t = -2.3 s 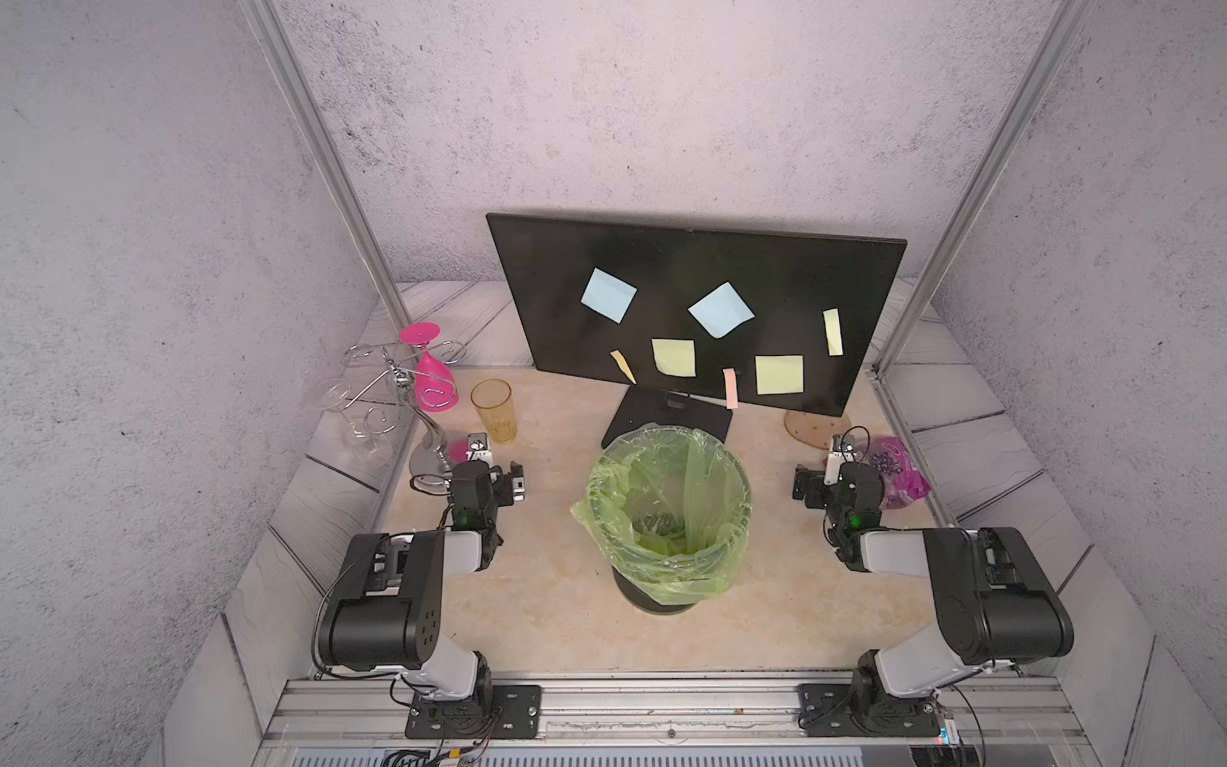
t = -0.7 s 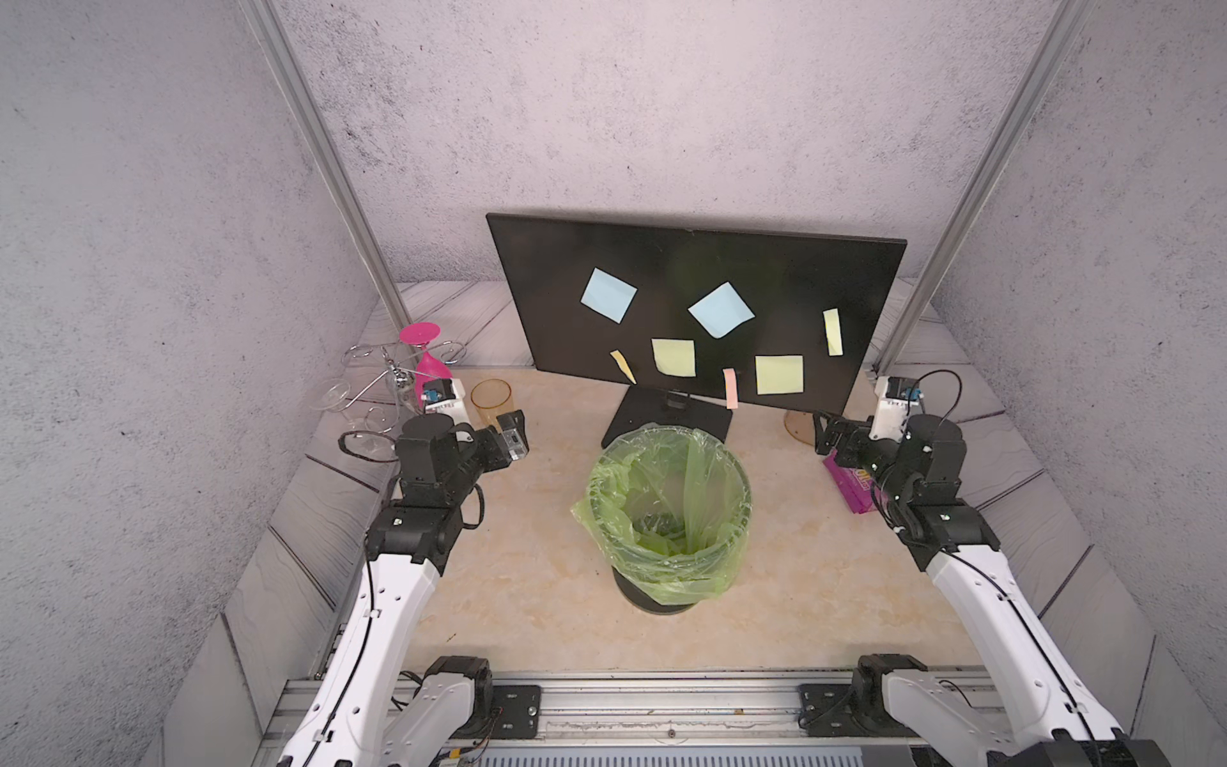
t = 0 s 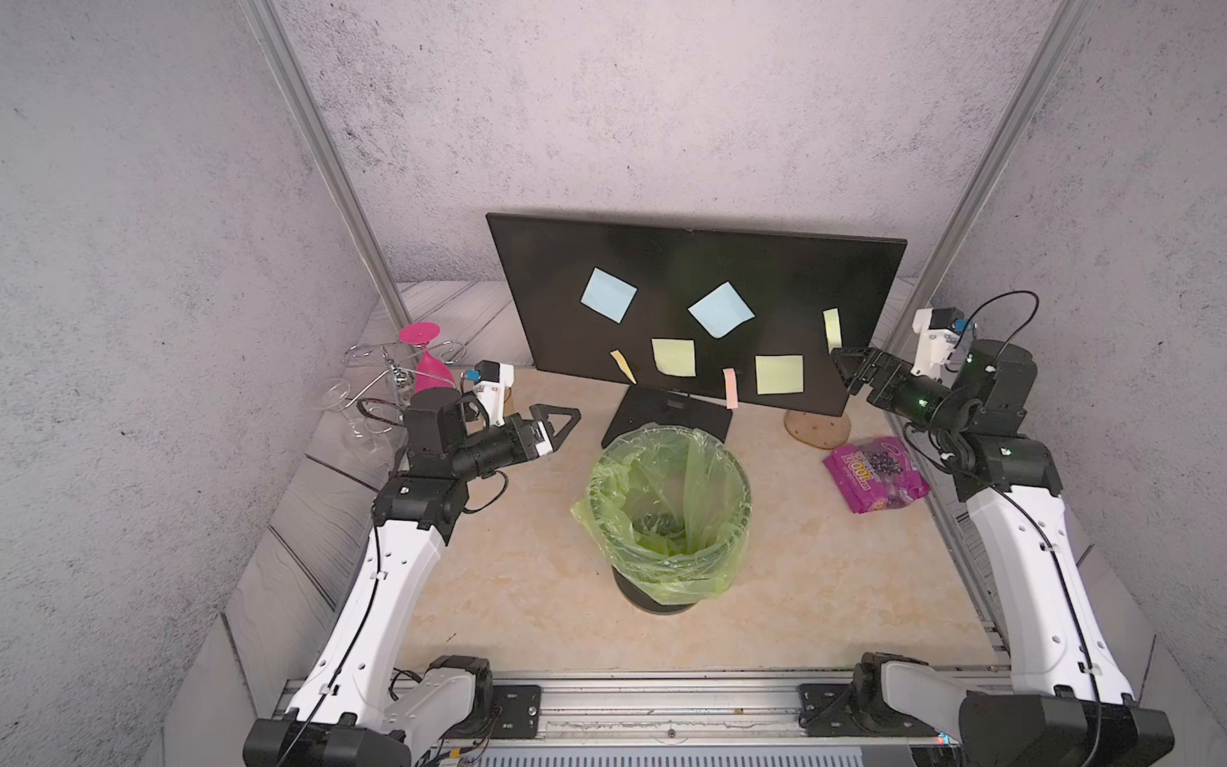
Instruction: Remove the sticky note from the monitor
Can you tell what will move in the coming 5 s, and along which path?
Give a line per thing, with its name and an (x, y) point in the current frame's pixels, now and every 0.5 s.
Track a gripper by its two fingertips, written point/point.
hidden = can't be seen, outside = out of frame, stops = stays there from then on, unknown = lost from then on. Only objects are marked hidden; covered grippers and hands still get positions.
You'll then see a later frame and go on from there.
narrow yellow sticky strip: (832, 332) (832, 332) (832, 333) (819, 341) (798, 353) (706, 462) (652, 527) hidden hidden hidden hidden
robot's left gripper: (549, 424)/(579, 414) (552, 421)/(581, 413) (554, 421)/(583, 412) (554, 419)/(583, 411) (568, 402)/(594, 395) (579, 387)/(604, 381) (579, 386)/(605, 382) (581, 390)/(608, 386) (582, 395)/(609, 393) stops
robot's right gripper: (832, 352)/(869, 368) (825, 341)/(846, 355) (824, 335)/(835, 343) (828, 340)/(828, 340) (796, 366)/(796, 366) (685, 471)/(686, 471) (665, 493)/(699, 468) (772, 410)/(815, 405) (771, 392)/(809, 392) (770, 381)/(808, 379) (766, 383)/(803, 380)

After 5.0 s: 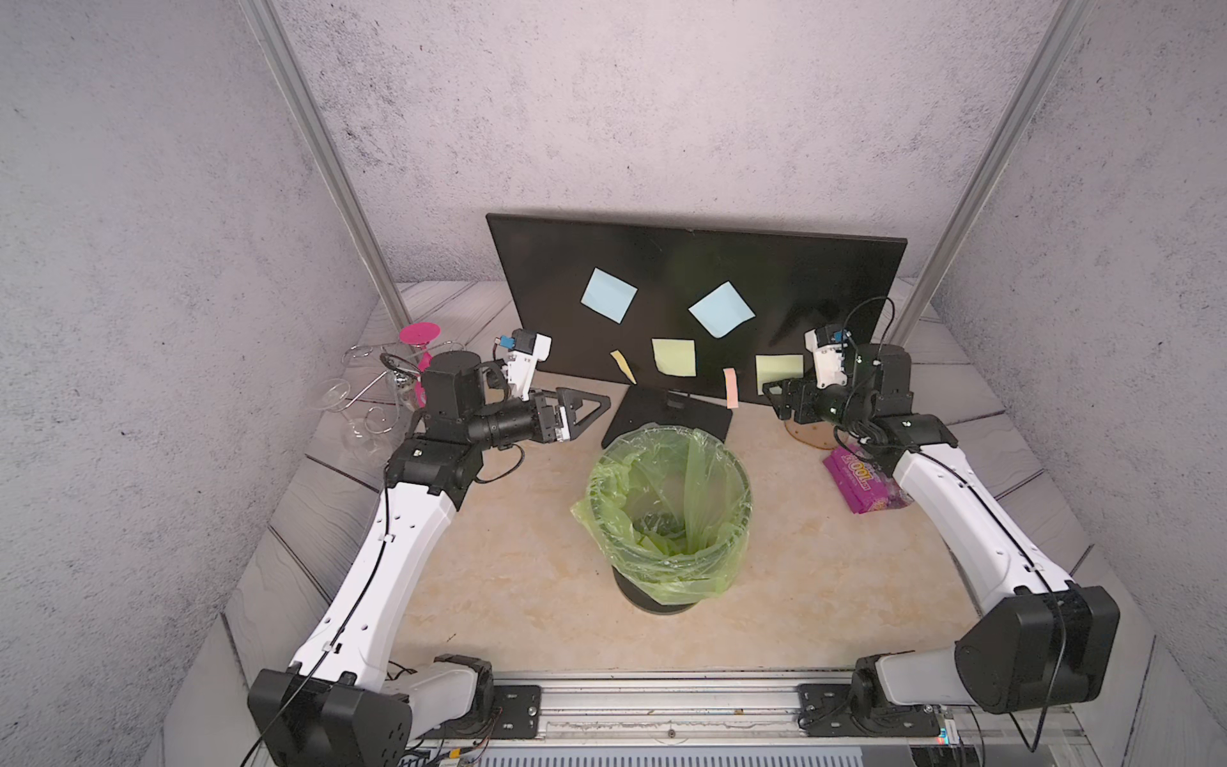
yellow square sticky note: (778, 374) (778, 374) (777, 375) (774, 376) (729, 421) (674, 494) (661, 543) stops
robot's right gripper: (766, 383)/(803, 380) (763, 384)/(795, 379) (771, 383)/(787, 380) (778, 384)/(778, 384) (752, 412)/(752, 412) (680, 493)/(691, 472) (744, 405)/(778, 391) (728, 397)/(756, 399) (719, 392)/(741, 395) (718, 393)/(732, 394) (724, 394)/(725, 394)

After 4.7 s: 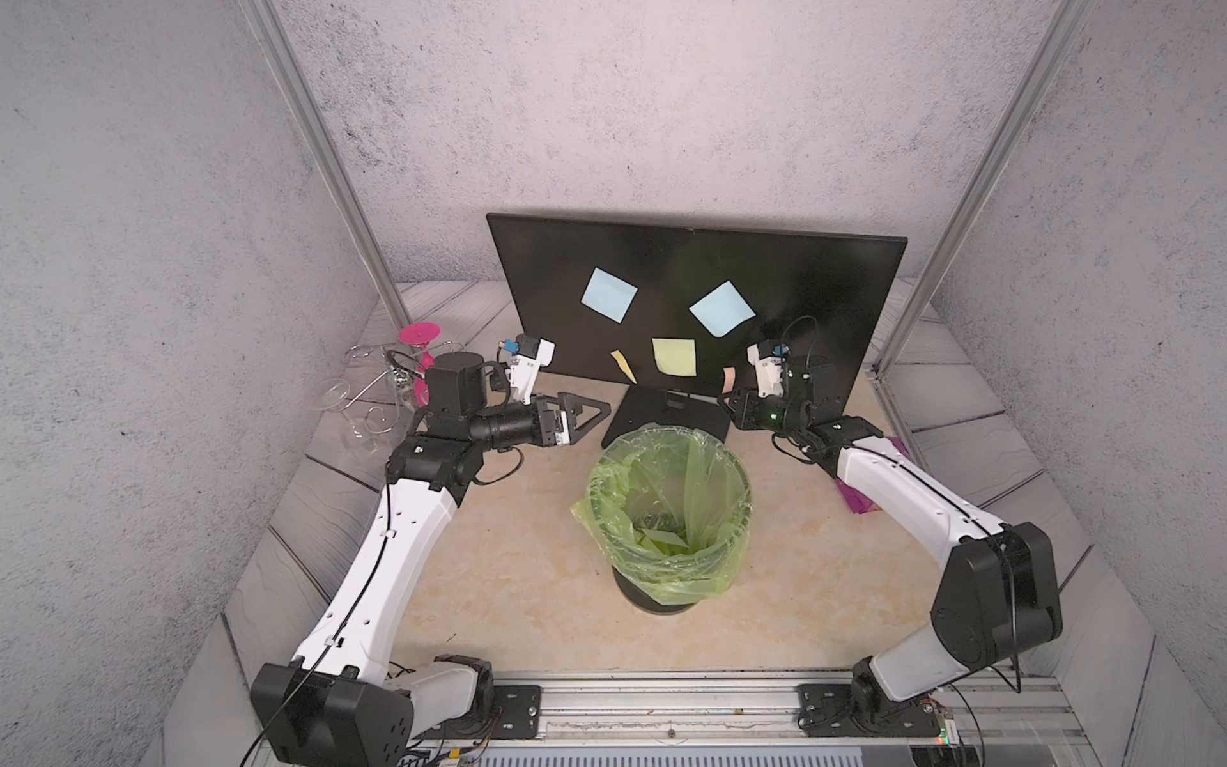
narrow pink sticky strip: (729, 387) (727, 387) (713, 404) (679, 466) hidden hidden hidden hidden hidden hidden hidden
robot's left gripper: (582, 407)/(609, 408) (581, 407)/(609, 409) (582, 407)/(609, 409) (578, 403)/(606, 405) (576, 402)/(604, 404) (567, 399)/(595, 402) (567, 402)/(594, 403) (573, 385)/(600, 386) (611, 340)/(639, 346) (654, 323)/(677, 328) (679, 312)/(700, 316)
robot's right gripper: (721, 394)/(728, 394) (724, 394)/(725, 394) (738, 387)/(739, 387) (679, 485)/(688, 467) (693, 453)/(721, 419) (729, 395)/(762, 377) (745, 341)/(775, 349) (740, 338)/(770, 348) (743, 348)/(776, 356) (743, 371)/(778, 376) (751, 387)/(786, 389)

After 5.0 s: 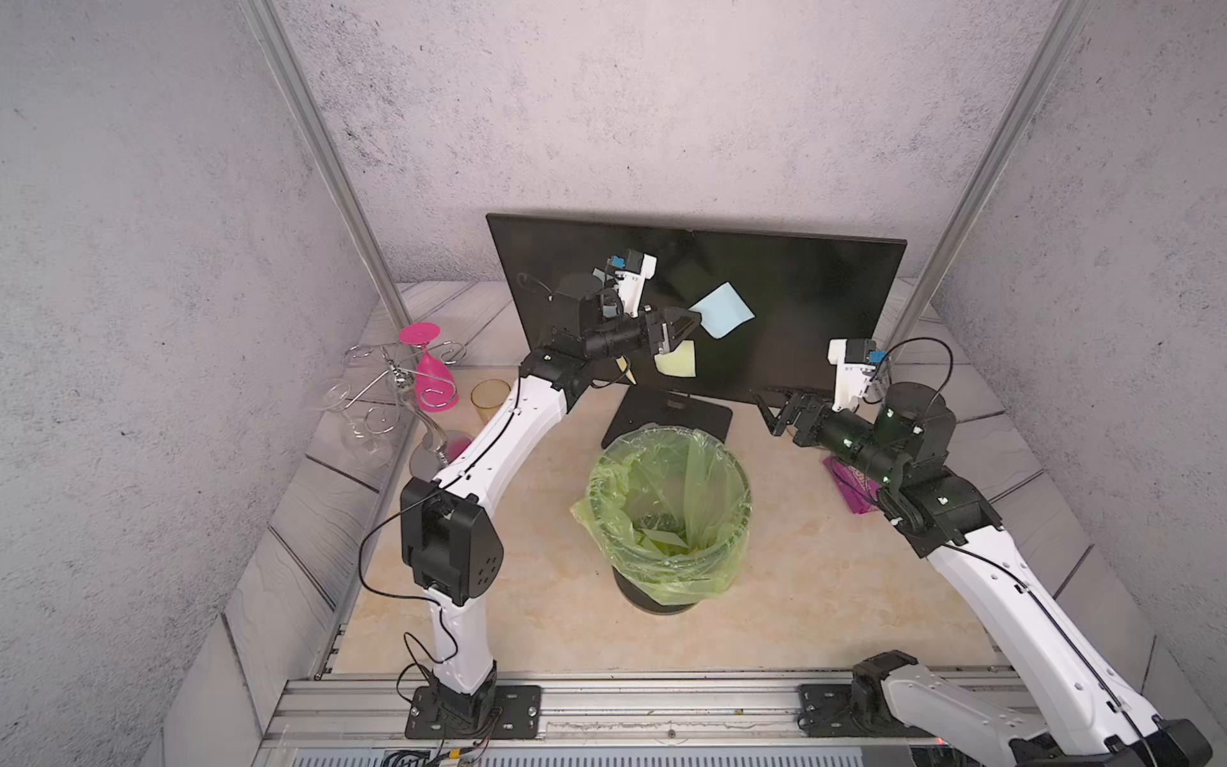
robot's left gripper: (679, 312)/(700, 316) (692, 306)/(708, 308) (707, 306)/(707, 306) (699, 321)/(700, 322) (652, 449)/(653, 449) (627, 452)/(650, 469) (586, 395)/(622, 407) (568, 400)/(607, 414) stops
robot's right gripper: (751, 387)/(786, 389) (749, 394)/(783, 395) (748, 397)/(781, 397) (748, 401)/(782, 400) (752, 413)/(792, 404) (752, 417)/(793, 406) (710, 410)/(745, 404) (678, 393)/(715, 383) (669, 382)/(706, 370) (662, 378)/(695, 368) (661, 370)/(684, 364)

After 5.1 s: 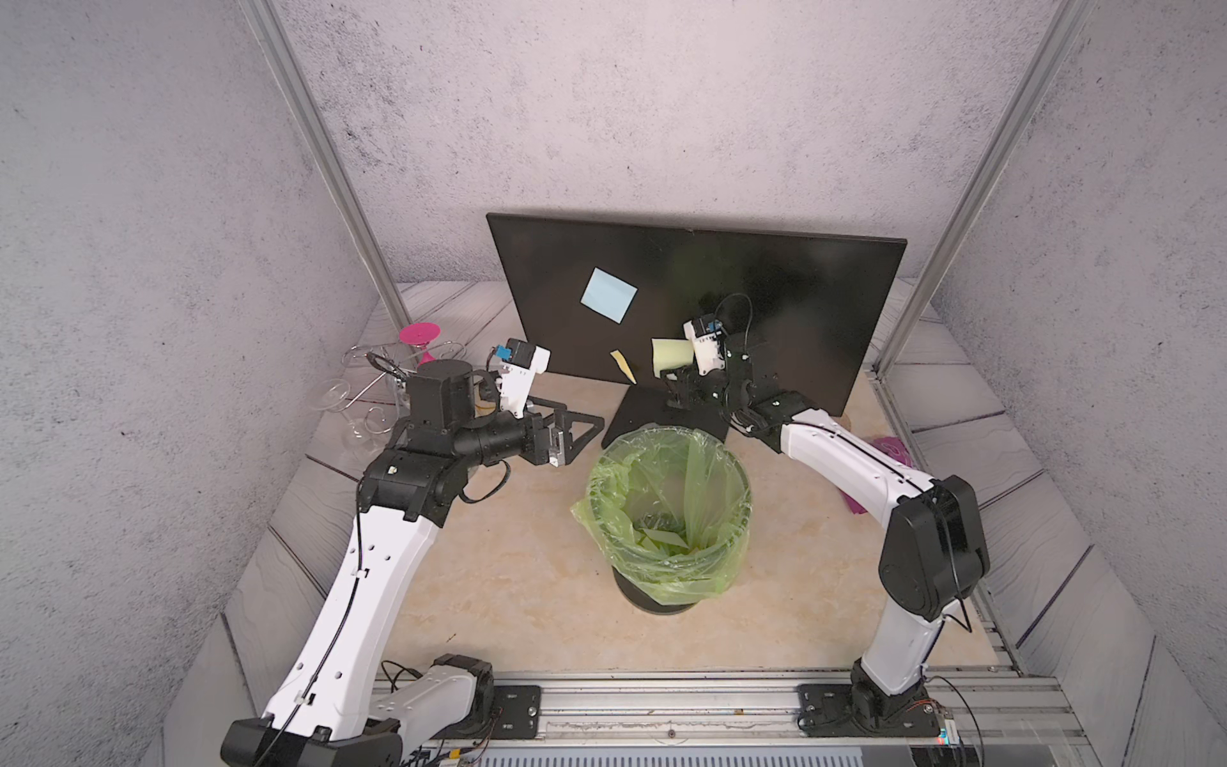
yellow square sticky note: (673, 357) (675, 356) (669, 375) (662, 475) (678, 548) stops
robot's left gripper: (566, 408)/(602, 422) (564, 410)/(600, 424) (553, 406)/(589, 415) (545, 398)/(580, 401) (546, 398)/(581, 396) (556, 394)/(584, 390) (592, 387)/(616, 382) (611, 379)/(631, 375) (618, 374)/(633, 371) stops
robot's right gripper: (663, 367)/(682, 362) (669, 361)/(670, 360) (674, 363)/(674, 363) (653, 482)/(658, 472) (662, 478)/(684, 448) (677, 438)/(719, 403) (688, 427)/(732, 396) stops

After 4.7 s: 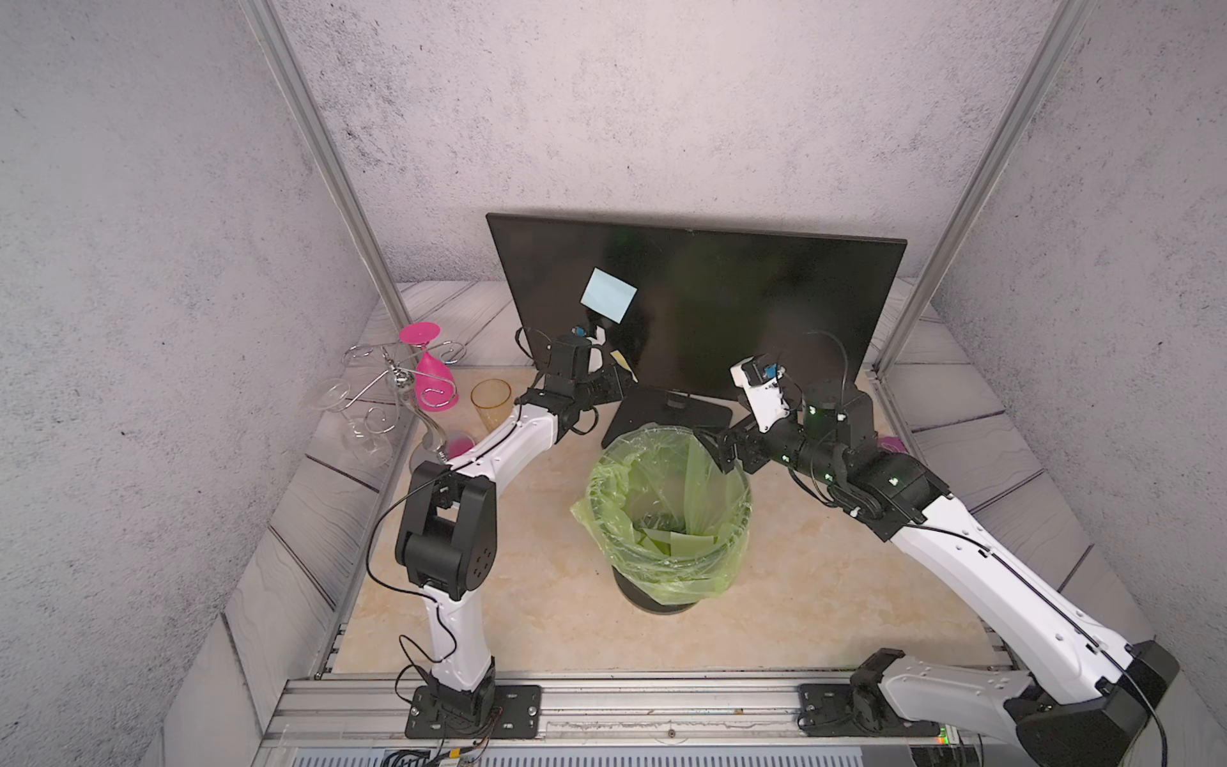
robot's left gripper: (622, 377)/(632, 375) (625, 372)/(634, 370) (630, 368)/(632, 368) (631, 369)/(632, 368) (631, 369)/(632, 369) (623, 371)/(637, 369) (615, 372)/(633, 369) (616, 370)/(634, 367) (622, 368)/(628, 367) (624, 369)/(625, 368) (611, 357)/(611, 357)

